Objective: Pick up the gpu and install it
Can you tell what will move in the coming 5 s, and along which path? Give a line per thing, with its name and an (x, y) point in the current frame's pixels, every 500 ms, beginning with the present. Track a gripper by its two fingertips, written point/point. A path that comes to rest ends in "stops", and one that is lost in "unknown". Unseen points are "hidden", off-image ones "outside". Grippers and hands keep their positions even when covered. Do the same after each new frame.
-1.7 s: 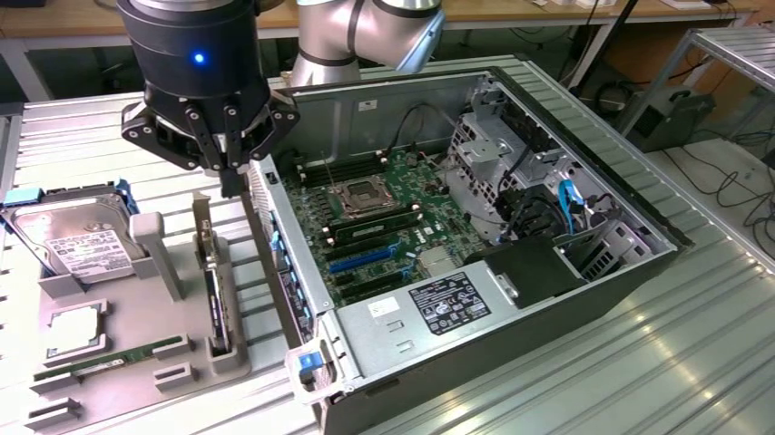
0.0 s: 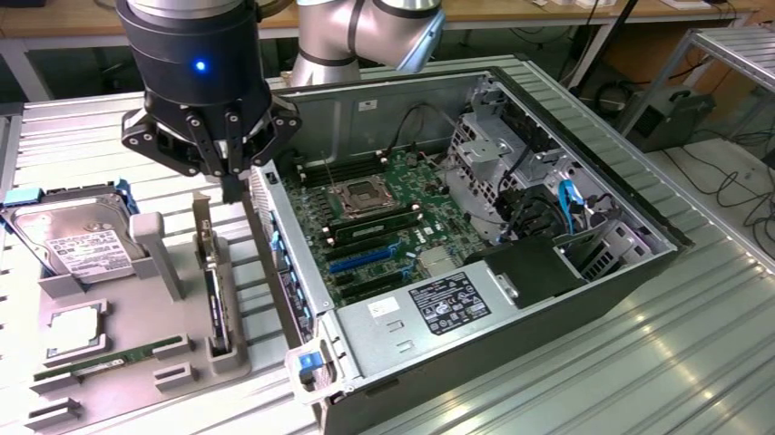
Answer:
gripper: (235, 195)/(234, 195) (236, 197)/(235, 198) (236, 200)/(235, 200) (236, 202)/(236, 202) (236, 203)/(236, 203) (237, 205)/(236, 205) (237, 206)/(236, 206) stops

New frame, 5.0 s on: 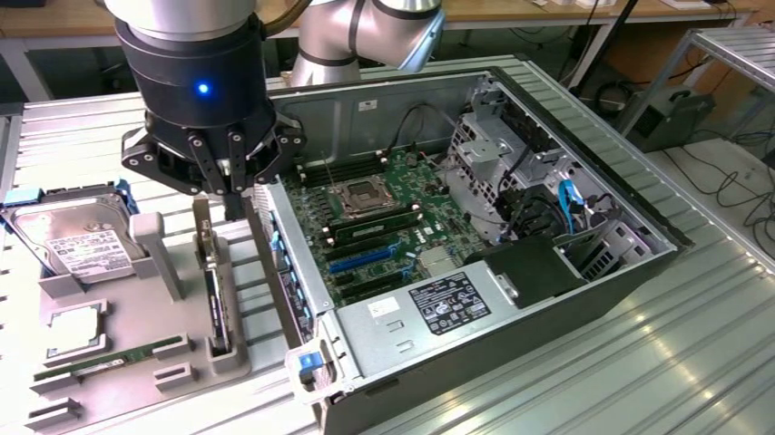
gripper: (238, 212)/(237, 212) (237, 214)/(237, 214) (236, 216)/(235, 216) (236, 216)/(235, 216) (250, 213)/(221, 219) (254, 212)/(216, 219) (252, 213)/(213, 220) (250, 217)/(212, 224) (250, 219)/(212, 227) stops

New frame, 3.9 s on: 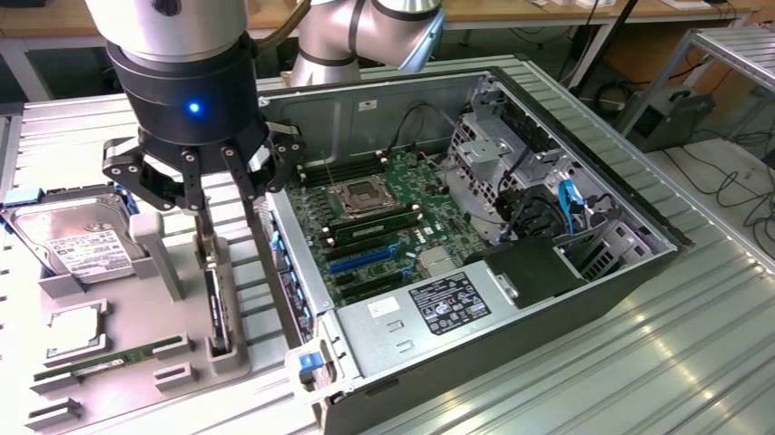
gripper: (250, 219)/(212, 226) (251, 221)/(213, 228) (251, 223)/(213, 230) (251, 224)/(213, 232) (251, 226)/(214, 233) (251, 227)/(214, 234) (252, 229)/(215, 236) stops

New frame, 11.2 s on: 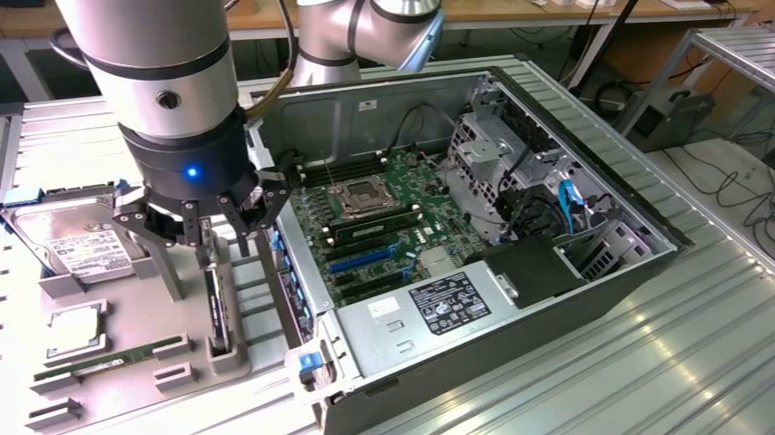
gripper: (244, 250)/(209, 258) (241, 250)/(207, 258) (239, 251)/(205, 258) (238, 252)/(203, 259) (236, 253)/(202, 260) (235, 254)/(201, 261) (234, 255)/(199, 262) (232, 256)/(198, 263) (231, 257)/(197, 264) stops

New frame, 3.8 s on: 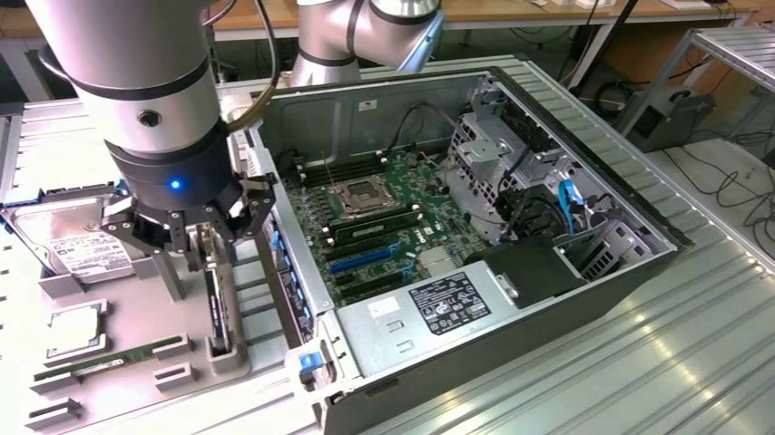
gripper: (232, 256)/(198, 264) (230, 258)/(196, 265) (228, 259)/(194, 266) (225, 261)/(191, 268) (221, 263)/(187, 270) (219, 265)/(186, 272) (218, 266)/(184, 273) (217, 268)/(184, 275) (218, 269)/(185, 276) (221, 271)/(189, 278) (224, 275)/(192, 282)

